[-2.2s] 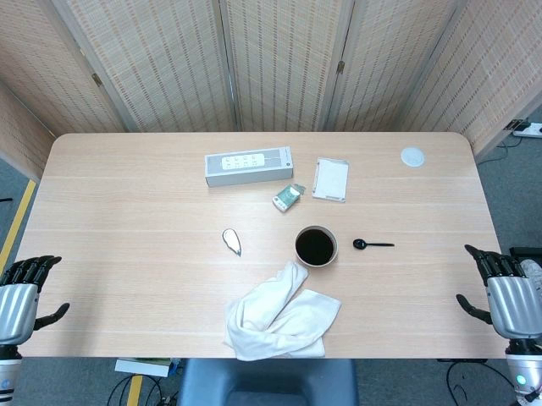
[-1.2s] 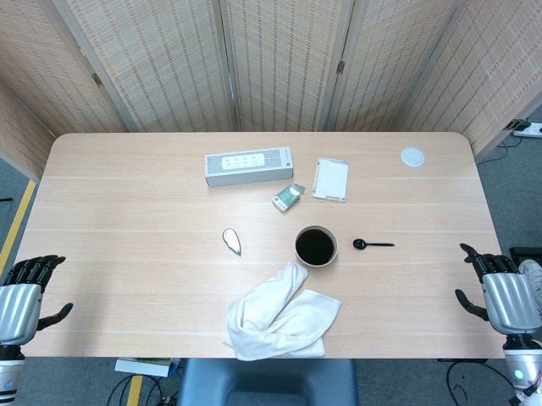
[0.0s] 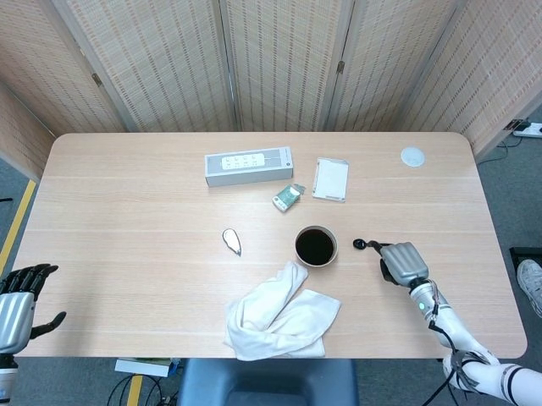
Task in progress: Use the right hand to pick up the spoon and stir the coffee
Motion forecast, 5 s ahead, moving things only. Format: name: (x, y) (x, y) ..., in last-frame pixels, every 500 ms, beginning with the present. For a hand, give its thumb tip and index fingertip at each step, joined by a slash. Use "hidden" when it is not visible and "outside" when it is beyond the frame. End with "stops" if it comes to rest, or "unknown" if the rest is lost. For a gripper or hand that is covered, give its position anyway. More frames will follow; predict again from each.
black plastic spoon: (373, 244) (373, 244) (370, 244) (356, 247) (352, 253) (355, 253) (360, 252) stops
right robot hand: (382, 260)/(368, 244) (374, 255)/(363, 239) (366, 255)/(353, 242) (372, 266)/(359, 253) (379, 271)/(366, 257) (382, 270)/(369, 257) (389, 269)/(375, 256) (383, 270)/(370, 257) (382, 274)/(369, 261) (389, 268)/(376, 255) (382, 270)/(371, 245)

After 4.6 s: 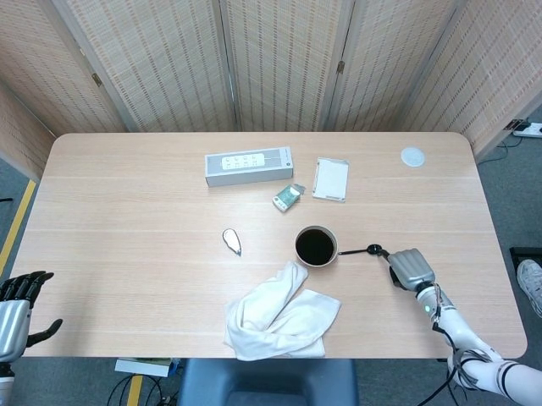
right robot hand: (390, 266)/(378, 253) (380, 271)/(369, 243) (368, 272)/(360, 239) (354, 266)/(349, 246) (349, 260)/(345, 248) (352, 257)/(348, 248) (351, 256)/(348, 248) (349, 256)/(346, 248) (351, 255)/(349, 249) (351, 255)/(349, 249) (360, 253)/(358, 247)

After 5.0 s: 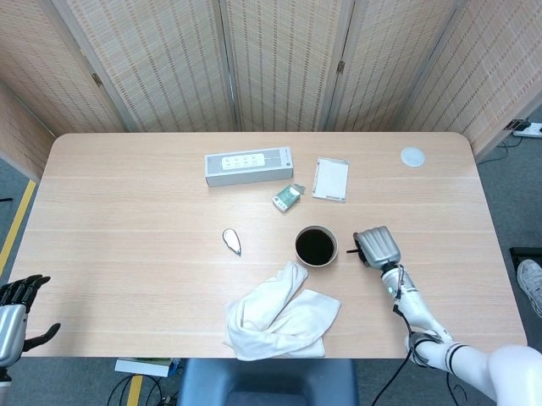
black plastic spoon: (368, 250) (363, 239) (333, 241) (307, 243) (306, 247) (314, 243) (310, 246) (315, 248) (309, 246) (310, 248) (312, 244)
right robot hand: (360, 253)/(358, 247) (356, 242)/(355, 235) (324, 241)/(323, 234) (298, 242)/(296, 235) (296, 246)/(294, 240) (304, 241)/(303, 234) (300, 245)/(298, 239) (305, 246)/(303, 240) (299, 244)/(297, 239) (300, 247)/(298, 241) (302, 243)/(300, 237)

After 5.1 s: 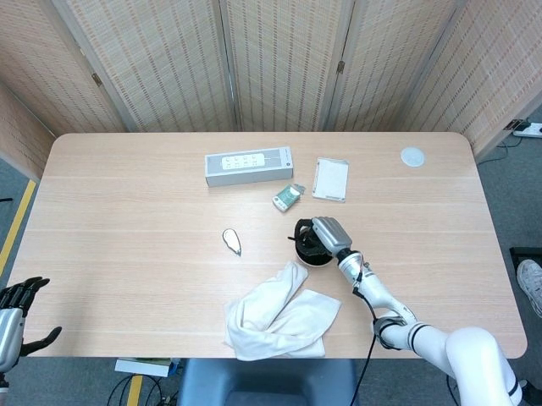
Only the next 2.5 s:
black plastic spoon: (307, 244) (313, 252) (318, 244) (308, 249) (316, 251) (312, 252)
left robot hand: (61, 327)/(49, 280) (62, 328)/(51, 281) (64, 328)/(53, 281) (59, 330)/(49, 282) (64, 328)/(54, 280) (69, 324)/(59, 276)
right robot hand: (298, 243)/(296, 237) (302, 251)/(300, 245) (307, 242)/(305, 236) (298, 249)/(296, 243) (308, 252)/(306, 239) (319, 260)/(312, 217)

